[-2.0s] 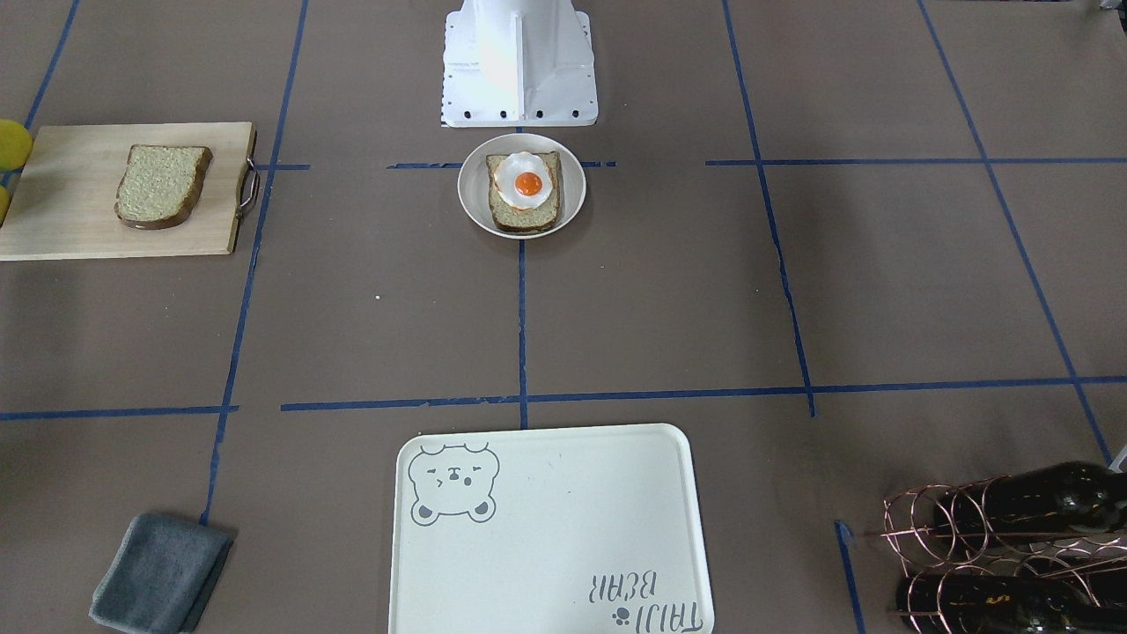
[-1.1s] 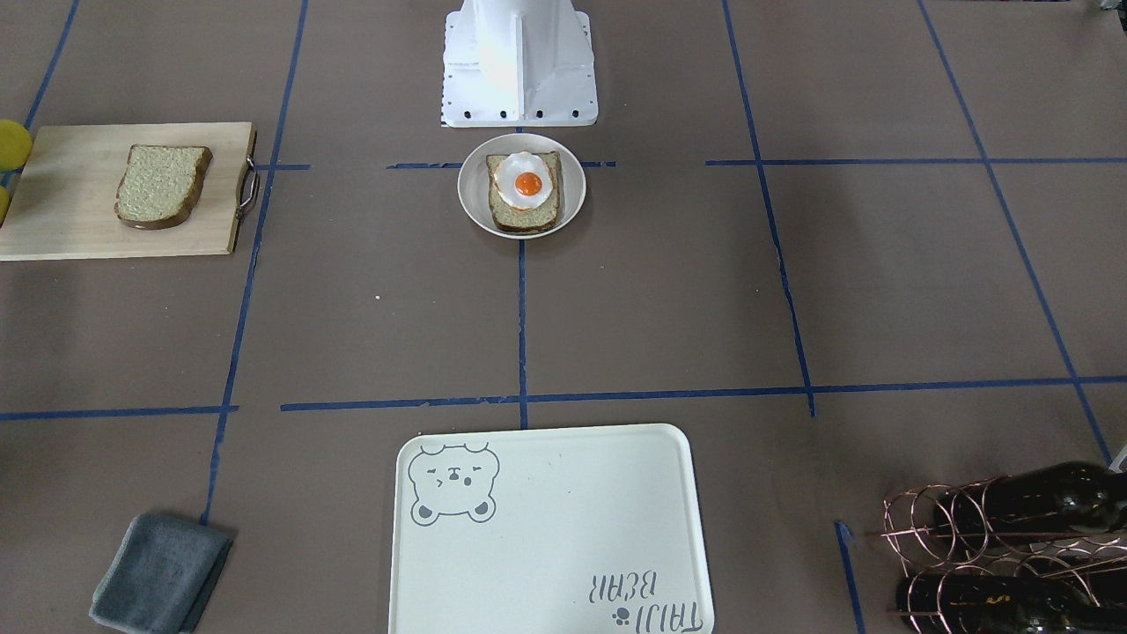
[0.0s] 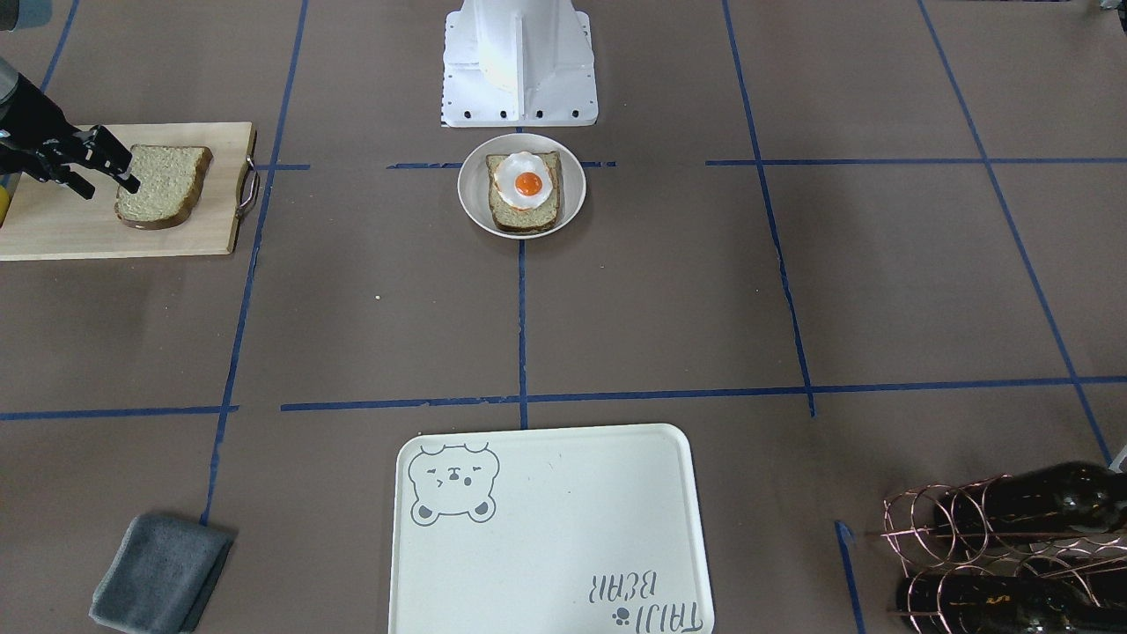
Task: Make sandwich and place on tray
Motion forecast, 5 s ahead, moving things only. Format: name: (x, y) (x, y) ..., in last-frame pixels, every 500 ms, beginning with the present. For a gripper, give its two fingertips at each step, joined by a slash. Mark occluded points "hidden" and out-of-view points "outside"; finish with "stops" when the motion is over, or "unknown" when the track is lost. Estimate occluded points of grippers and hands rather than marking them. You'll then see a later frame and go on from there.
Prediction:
plain bread slice: (162, 185) (162, 185) (162, 185) (162, 185) (161, 185) (161, 185) (162, 185) (183, 182) (220, 179) (342, 172) (482, 166)
robot's right gripper: (139, 189)/(93, 195) (148, 178)/(117, 179) (147, 180)/(118, 180) (146, 180)/(120, 180) (144, 181)/(122, 180) (137, 181)/(130, 181) (138, 180)/(134, 180) (142, 174)/(139, 174) (178, 167)/(176, 168) (311, 178)/(309, 179) (459, 161)/(457, 161)

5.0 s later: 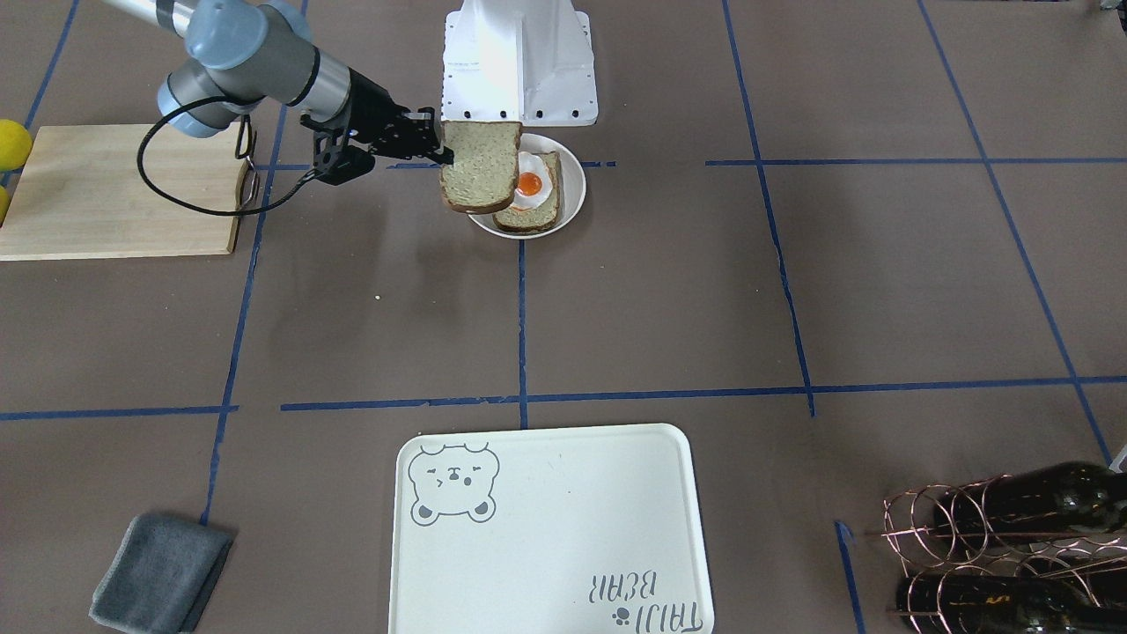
plain bread slice: (481, 166) (498, 170) (515, 175) (525, 178) stops
robot's left gripper: outside outside outside outside outside outside outside (960, 273)/(904, 258) (710, 209)/(673, 205) (616, 192)/(585, 191) (599, 199)/(574, 199)
robot's right gripper: (454, 161)/(452, 162) (493, 157)/(491, 157) (500, 163)/(497, 164) (498, 173)/(496, 173) (500, 168)/(498, 169) (505, 165)/(493, 169) (500, 158)/(458, 170) (363, 207)/(319, 211) (246, 239)/(197, 243) (231, 246)/(179, 249) (232, 246)/(180, 249)

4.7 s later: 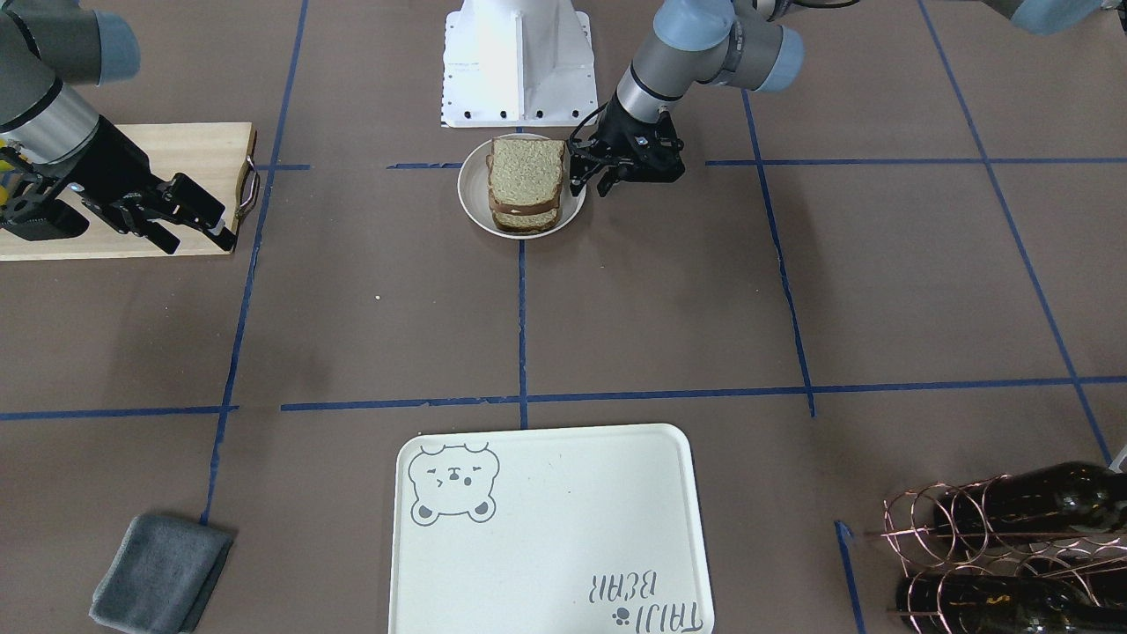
plain bread slice: (527, 176) (527, 176) (527, 176) (526, 176) (525, 176) (525, 176) (519, 173) (511, 169) (514, 198) (526, 247) (529, 351)
round white plate: (521, 185) (521, 185) (521, 185) (521, 185) (521, 185) (521, 185) (516, 183) (508, 181) (512, 211) (524, 261) (529, 364)
bread slice with egg topping: (525, 192) (525, 192) (525, 192) (525, 192) (525, 192) (525, 192) (520, 190) (513, 186) (518, 216) (529, 267) (534, 368)
robot's left gripper: (603, 195)/(577, 195) (599, 199)/(576, 199) (595, 192)/(573, 192) (590, 184)/(572, 184) (587, 183)/(575, 183) (589, 185)/(577, 185) (586, 185)/(578, 184) (574, 177)/(572, 177) (557, 168)/(555, 168) (574, 226)/(572, 227) (588, 329)/(586, 331)

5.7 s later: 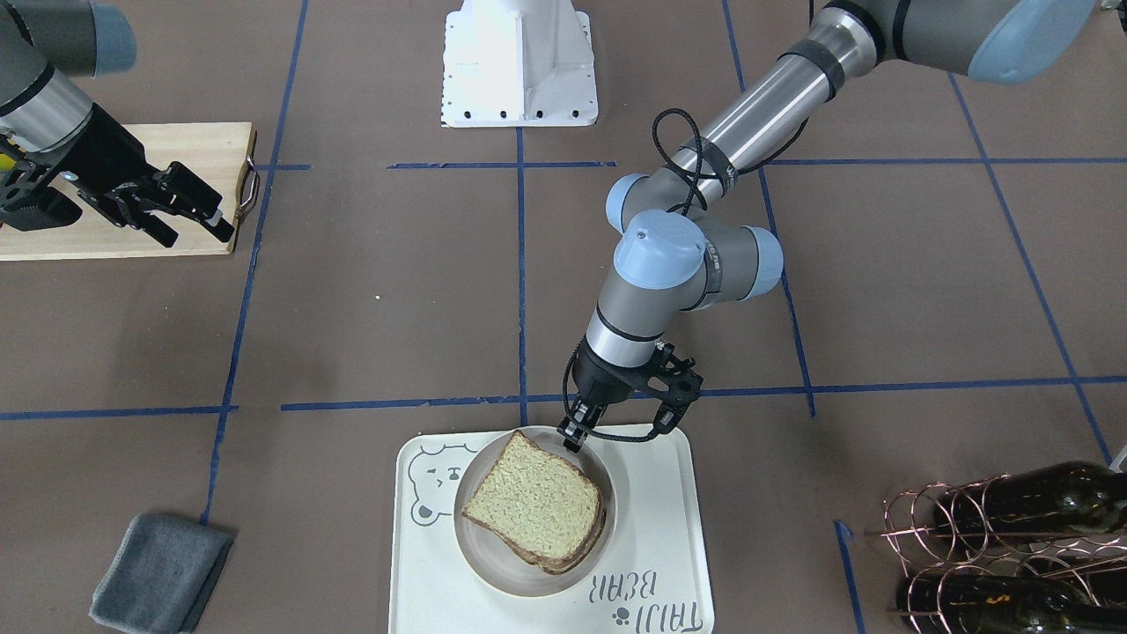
robot's left gripper: (573, 449)/(571, 451) (571, 463)/(569, 465) (574, 462)/(571, 466) (607, 417)/(593, 429) (674, 326)/(659, 332) (835, 284)/(810, 281) (1071, 281)/(1023, 270) outside outside outside outside
robot's right gripper: (228, 238)/(177, 243) (229, 236)/(177, 242) (229, 236)/(177, 241) (228, 237)/(176, 242) (201, 241)/(151, 244) (93, 261)/(28, 264) outside outside outside outside outside

